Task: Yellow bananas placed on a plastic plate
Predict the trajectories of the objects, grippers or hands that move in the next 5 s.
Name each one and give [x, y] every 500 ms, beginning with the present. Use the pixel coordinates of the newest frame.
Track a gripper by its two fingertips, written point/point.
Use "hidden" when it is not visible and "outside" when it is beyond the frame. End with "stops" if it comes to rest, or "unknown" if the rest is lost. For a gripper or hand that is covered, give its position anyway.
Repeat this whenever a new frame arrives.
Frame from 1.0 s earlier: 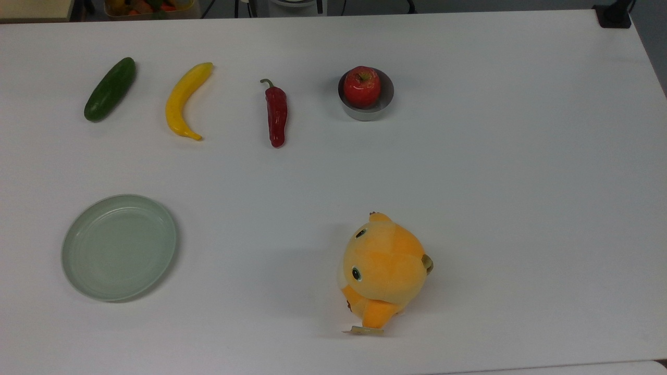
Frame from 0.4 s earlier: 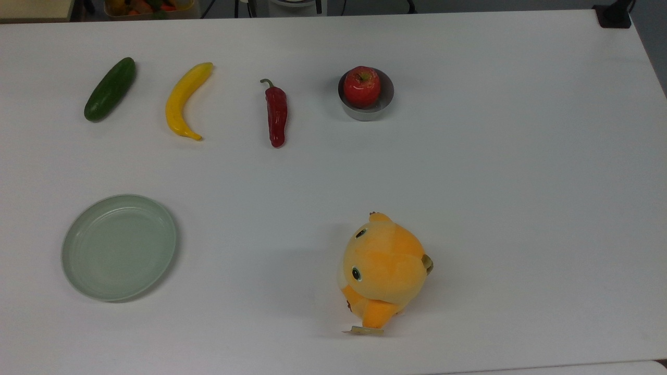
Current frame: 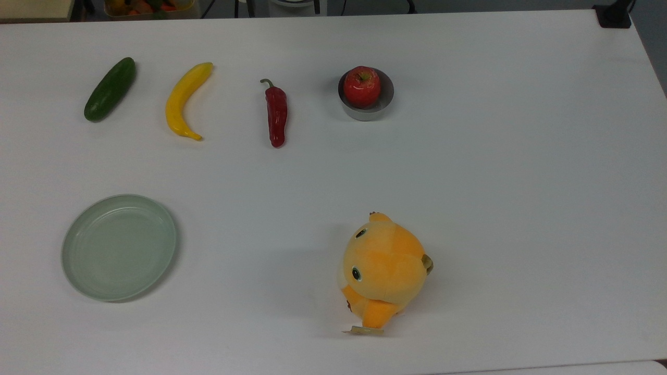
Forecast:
gripper: [255, 15]/[313, 12] [234, 22]/[290, 22] [199, 54]/[251, 56] [169, 77]/[217, 82] [157, 80]/[203, 86] [158, 87]/[202, 93] [155, 91]/[196, 98] [164, 95]/[191, 99] [166, 97]/[190, 100] [173, 98]/[185, 100] [169, 98]/[181, 100]

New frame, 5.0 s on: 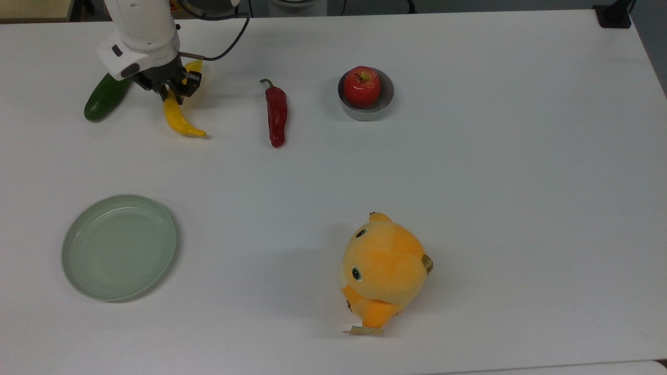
yellow banana: [180, 100] [164, 109] [129, 145] [89, 206] [100, 235] [106, 241] stops
gripper: [168, 99]/[180, 101] [153, 104]/[166, 107] [117, 142]/[130, 145] [71, 199]/[83, 205] [84, 230]/[95, 235] [69, 221]/[98, 236] [55, 211]/[94, 230] [66, 140]/[110, 152] [153, 34]/[205, 37] outside outside

